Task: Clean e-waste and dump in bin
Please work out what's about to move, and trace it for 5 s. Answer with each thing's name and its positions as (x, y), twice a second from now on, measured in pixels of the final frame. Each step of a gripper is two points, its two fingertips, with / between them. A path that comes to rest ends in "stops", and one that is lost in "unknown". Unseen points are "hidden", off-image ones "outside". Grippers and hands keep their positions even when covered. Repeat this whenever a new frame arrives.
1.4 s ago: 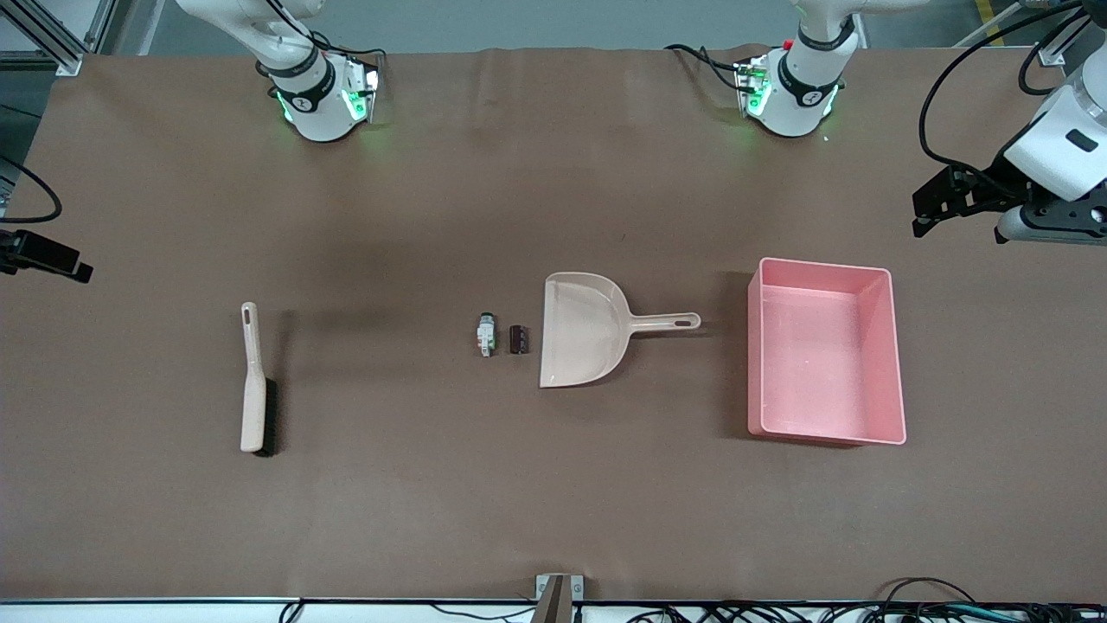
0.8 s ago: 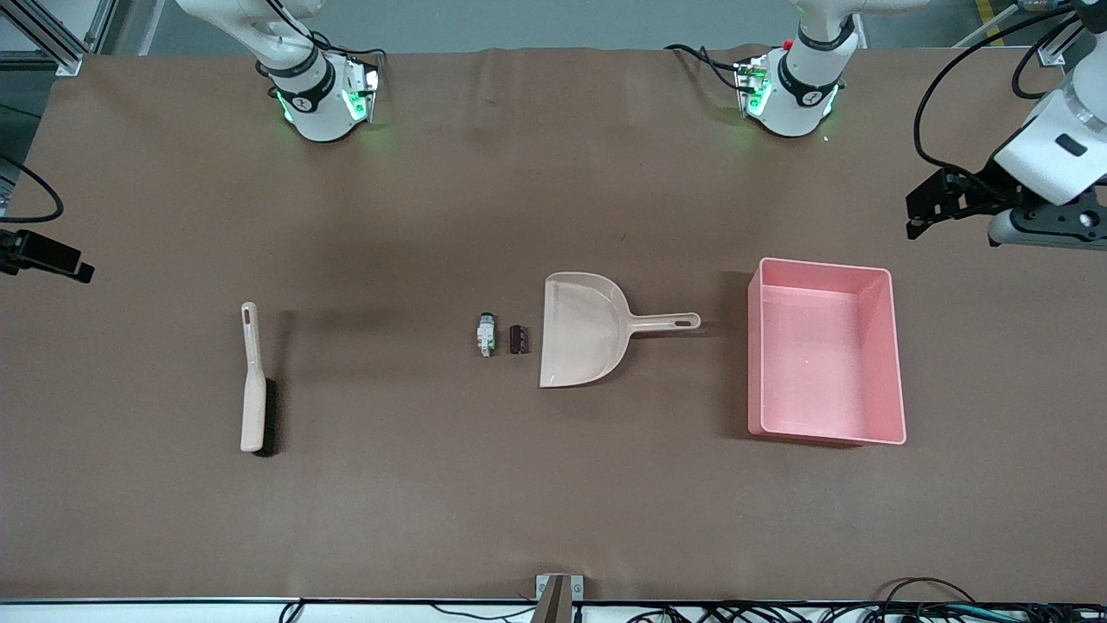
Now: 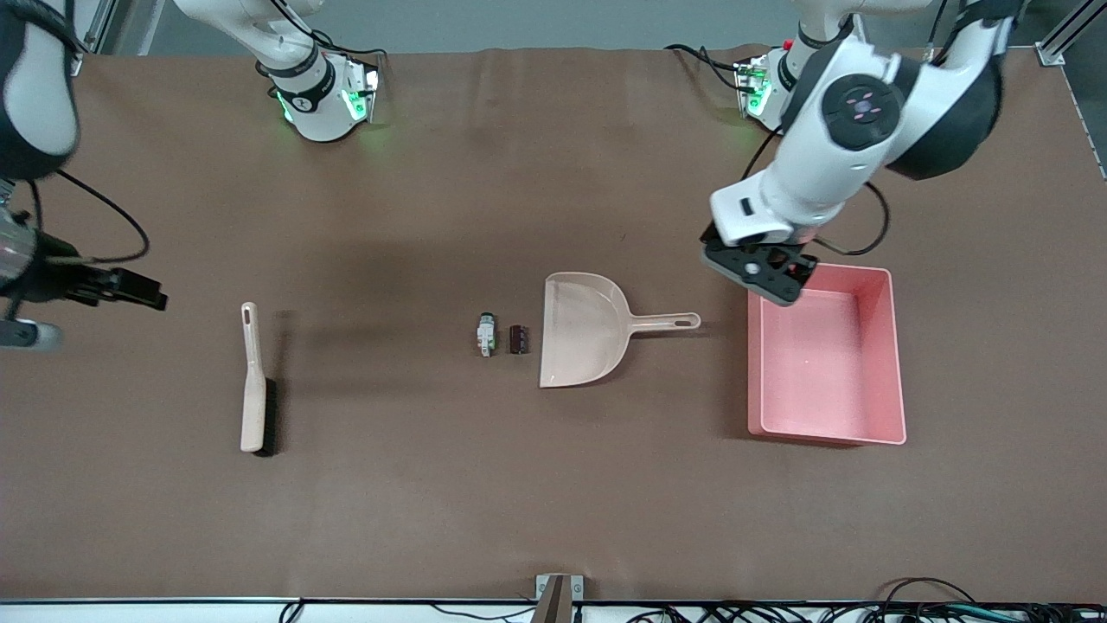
beige hand brush: (258, 388) (258, 388) (258, 388) (258, 388) (258, 388) (258, 388) (263, 386) (306, 375) (349, 363) (411, 336) (456, 313)
robot's left gripper: (716, 259)/(768, 288) (683, 280)/(712, 325) (657, 276)/(676, 319) (653, 288)/(663, 330) (642, 299)/(649, 338) (642, 300)/(647, 339) (642, 301)/(647, 338) (641, 302)/(645, 335) (642, 309)/(644, 331) stops
robot's right gripper: (102, 301)/(163, 304) (190, 335)/(240, 338) (226, 357)/(273, 355) (221, 356)/(265, 353) (234, 351)/(267, 348) (245, 348)/(265, 346) (250, 347)/(262, 346) (251, 349)/(263, 349) (330, 328)/(343, 328) (423, 289)/(436, 290) (458, 271)/(470, 272)

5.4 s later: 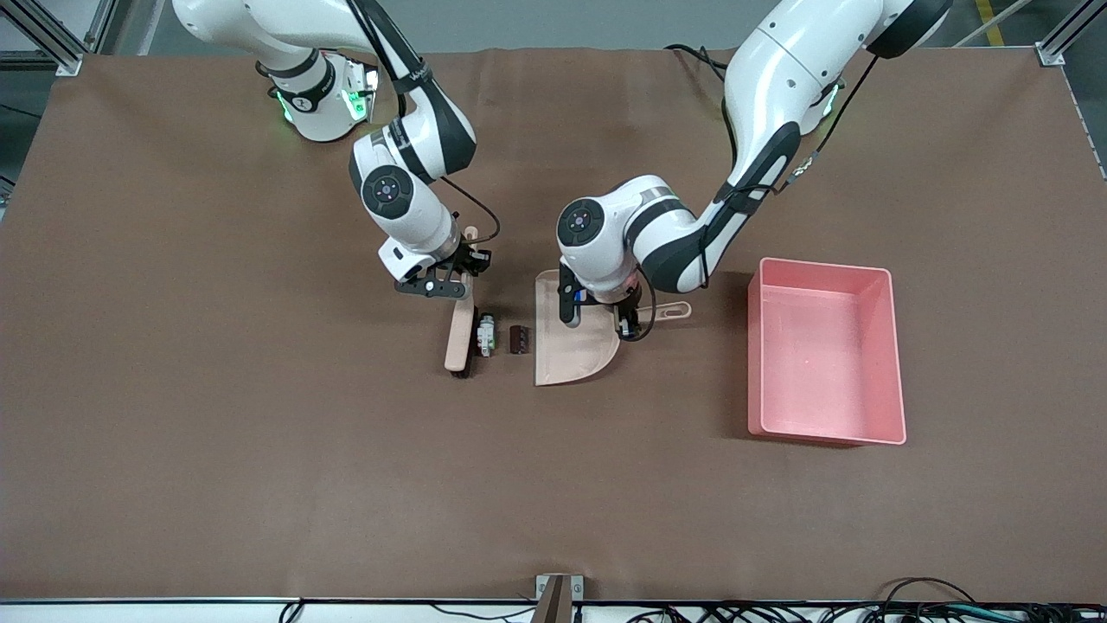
beige hand brush: (464, 311) (477, 311) (485, 315) (503, 318) (520, 318) (517, 310) (489, 320) (400, 337) (251, 332) (227, 315) (247, 315)
beige dustpan: (588, 325) (585, 325) (580, 324) (573, 325) (567, 325) (567, 332) (559, 342) (549, 349) (594, 370) (695, 372) (823, 380)
white and orange electronic part: (486, 334) (496, 334) (502, 336) (521, 337) (539, 341) (540, 348) (530, 356) (519, 361) (568, 382) (664, 385) (790, 393)
dark cylindrical capacitor: (517, 339) (517, 339) (517, 339) (536, 341) (584, 343) (580, 348) (571, 358) (566, 364) (618, 384) (715, 386) (812, 391)
robot's left gripper: (635, 313)/(636, 327) (633, 314)/(634, 328) (627, 313)/(628, 327) (619, 314)/(620, 329) (615, 315)/(615, 330) (614, 318)/(615, 333) (604, 331)/(605, 346) (592, 337)/(594, 352) (644, 350)/(648, 366) (750, 353)/(755, 370) (880, 367)/(886, 386)
robot's right gripper: (463, 270)/(475, 271) (476, 270)/(488, 270) (484, 274)/(496, 275) (504, 277)/(516, 278) (523, 276)/(535, 277) (527, 269)/(539, 270) (491, 276)/(503, 277) (394, 294)/(406, 295) (249, 286)/(263, 287) (230, 270)/(242, 271) (248, 275)/(260, 276)

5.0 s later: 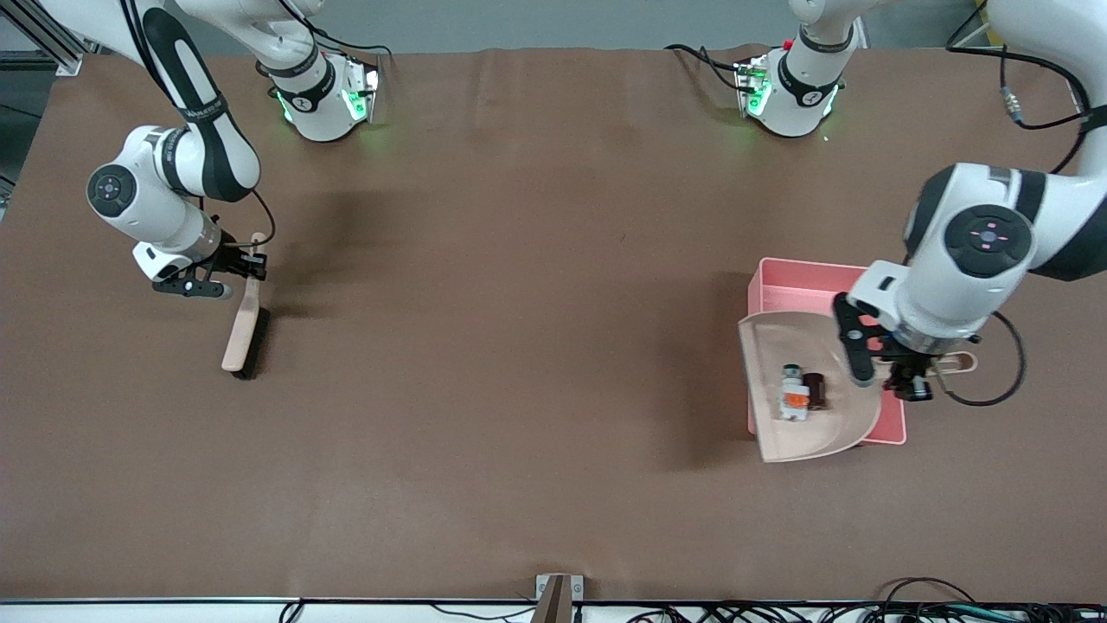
beige dustpan: (827, 381) (867, 374) (897, 365) (918, 357) (904, 360) (826, 366) (703, 346) (616, 330) (599, 324) (589, 321) (590, 324)
white and orange electronic part: (794, 393) (833, 383) (850, 374) (813, 369) (784, 369) hidden hidden (784, 369) stops
dark cylindrical capacitor: (815, 391) (856, 382) (873, 372) (814, 369) (768, 369) hidden hidden (768, 369) stops
robot's left gripper: (884, 367)/(890, 386) (931, 358)/(936, 376) (962, 356)/(965, 374) (986, 344)/(988, 363) (988, 345)/(991, 364) (893, 347)/(898, 366) (744, 339)/(747, 356) (648, 310)/(650, 325) (630, 303)/(632, 318) (633, 308)/(634, 323) (637, 315)/(638, 329)
robot's right gripper: (249, 275)/(260, 276) (240, 277)/(264, 279) (189, 292)/(236, 296) (72, 287)/(134, 291) outside/(72, 231) (2, 221)/(77, 224) (32, 215)/(108, 214) (6, 213)/(83, 214) (26, 247)/(101, 245) stops

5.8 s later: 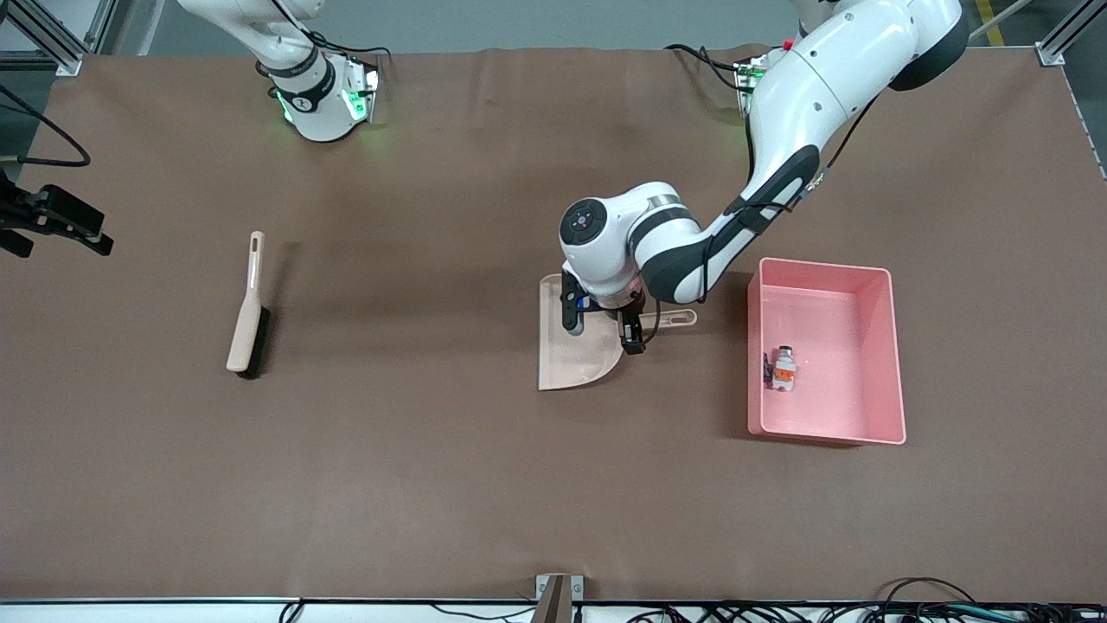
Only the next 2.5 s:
robot's left gripper: (637, 314)/(640, 346) (651, 304)/(676, 348) (698, 309)/(755, 339) (817, 296)/(892, 307) (903, 228)/(976, 229) (913, 185)/(986, 184)

